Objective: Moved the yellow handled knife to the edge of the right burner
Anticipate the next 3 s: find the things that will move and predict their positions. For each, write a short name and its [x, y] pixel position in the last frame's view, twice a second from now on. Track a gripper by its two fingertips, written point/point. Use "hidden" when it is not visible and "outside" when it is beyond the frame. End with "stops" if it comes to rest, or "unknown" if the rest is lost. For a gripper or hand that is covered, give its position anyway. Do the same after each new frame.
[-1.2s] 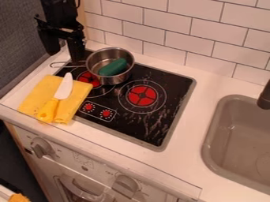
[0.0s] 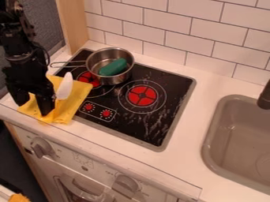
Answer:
yellow-handled toy knife: [56, 99] [57, 99] [59, 99] [67, 88] [99, 78] [150, 80] [161, 76]
black robot gripper: [23, 104]/[45, 115] [26, 110]/[45, 120] [30, 114]/[44, 121] [38, 104]/[51, 111] [72, 94]/[86, 101] [129, 96]/[143, 101] [140, 93]/[154, 99]

